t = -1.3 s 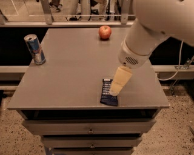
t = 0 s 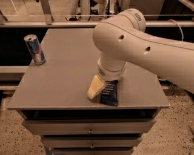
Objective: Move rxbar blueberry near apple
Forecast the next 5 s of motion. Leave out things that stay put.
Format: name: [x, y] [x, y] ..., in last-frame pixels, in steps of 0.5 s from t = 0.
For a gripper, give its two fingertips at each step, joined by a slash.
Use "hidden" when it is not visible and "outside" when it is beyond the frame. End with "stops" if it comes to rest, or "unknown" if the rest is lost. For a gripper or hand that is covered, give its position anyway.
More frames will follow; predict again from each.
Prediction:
dark blue rxbar blueberry: [109, 92] [109, 92] [109, 92] [112, 91] [113, 83] [113, 76] stops
robot gripper with yellow fingers: [90, 97]/[121, 76] [94, 97]/[126, 78] [98, 96]/[123, 82] [104, 93]/[119, 85] [107, 86]/[118, 79] [109, 77]/[117, 72] [114, 70]/[117, 68] [109, 70]/[117, 65] [103, 72]/[119, 61] [97, 74]/[122, 58] [97, 78]/[124, 60]

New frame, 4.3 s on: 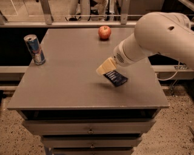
dark blue rxbar blueberry: [113, 76] [113, 76] [113, 76] [113, 76] [113, 76] [116, 71] [118, 61] [121, 57] [124, 50] [125, 43] [121, 43]
robot gripper with yellow fingers: [98, 73]/[120, 58] [96, 77]/[124, 58] [97, 81]/[124, 62] [102, 80]/[122, 66] [105, 78]/[119, 69] [109, 73]/[120, 66] [111, 62]/[122, 56] [114, 59]/[124, 53] [118, 51]/[127, 46] [119, 44]/[128, 39] [115, 43]/[124, 39]

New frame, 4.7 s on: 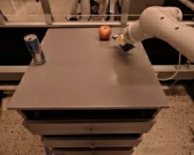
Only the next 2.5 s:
dark blue rxbar blueberry: [124, 42] [119, 43] [115, 45] [112, 46] stops
robot gripper with yellow fingers: [118, 43]/[126, 38] [113, 44]/[122, 39] [109, 45]/[118, 40] [105, 47]/[117, 40] [99, 48]/[119, 37] [109, 45]/[131, 34]

